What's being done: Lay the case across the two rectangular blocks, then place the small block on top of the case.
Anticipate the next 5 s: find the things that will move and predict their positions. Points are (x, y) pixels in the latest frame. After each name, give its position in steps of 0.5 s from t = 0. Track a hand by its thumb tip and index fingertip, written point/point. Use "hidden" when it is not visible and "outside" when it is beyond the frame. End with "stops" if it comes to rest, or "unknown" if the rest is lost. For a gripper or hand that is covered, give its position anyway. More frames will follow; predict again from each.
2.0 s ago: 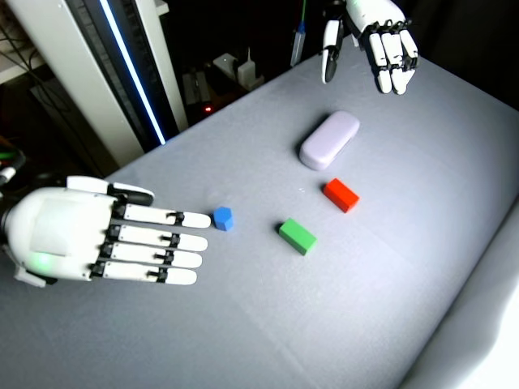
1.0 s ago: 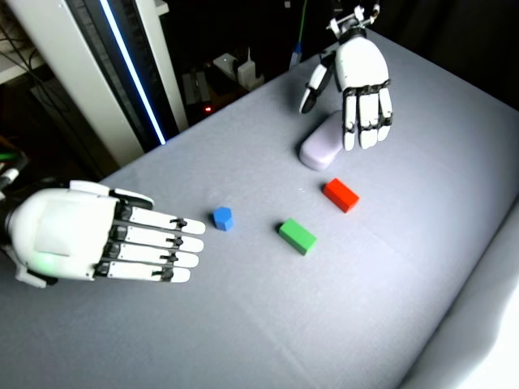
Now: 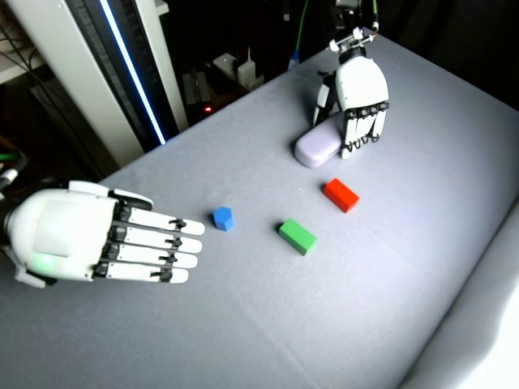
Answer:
lavender glasses case: (327, 139) (331, 141) (330, 162) (324, 190) (318, 200) (318, 203) (316, 203) (316, 203) (319, 206) (322, 210) (322, 210)
right robot hand: (316, 130)/(345, 157) (322, 131)/(354, 162) (322, 149)/(355, 185) (316, 175)/(350, 216) (310, 183)/(342, 226) (310, 186)/(341, 227) (308, 186)/(341, 228) (308, 186)/(341, 228) (310, 187)/(343, 230) (312, 187)/(345, 233) (306, 151)/(353, 182)

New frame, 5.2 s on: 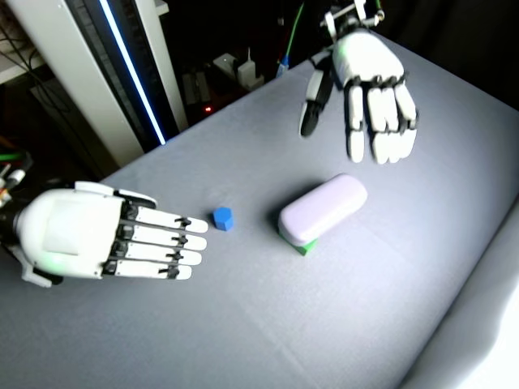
left robot hand: (157, 204)/(208, 227) (184, 197)/(238, 211) (206, 205)/(250, 208) (213, 210)/(247, 213) (214, 213)/(237, 215) (214, 213)/(233, 216) (222, 208)/(241, 210) (248, 197)/(268, 199) (288, 185)/(309, 187) (304, 192)/(326, 193) (314, 201)/(335, 203)
right robot hand: (304, 136)/(356, 161) (305, 103)/(363, 109) (312, 97)/(372, 96) (310, 99)/(368, 99) (310, 100)/(367, 100) (312, 101)/(370, 101) (310, 101)/(367, 103) (310, 101)/(367, 104) (311, 101)/(367, 105) (310, 102)/(365, 108) (309, 103)/(363, 111)

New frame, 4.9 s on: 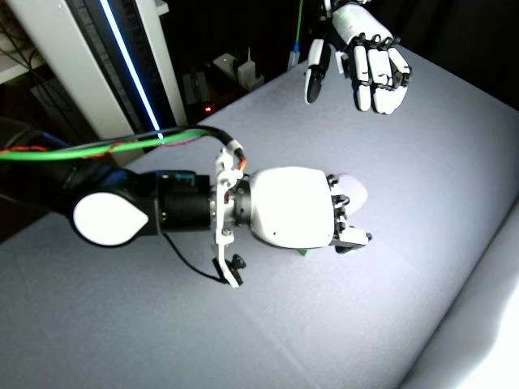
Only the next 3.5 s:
left robot hand: (313, 201)/(334, 203) (317, 203)/(337, 205) (318, 201)/(338, 203) (318, 197)/(338, 199) (316, 198)/(339, 199) (303, 192)/(342, 186) (290, 187)/(345, 173) (280, 182)/(347, 162)
right robot hand: (309, 103)/(364, 110) (308, 105)/(361, 113) (307, 105)/(361, 114) (307, 105)/(360, 114) (307, 105)/(360, 114) (308, 101)/(363, 107) (309, 96)/(366, 99) (310, 92)/(369, 93)

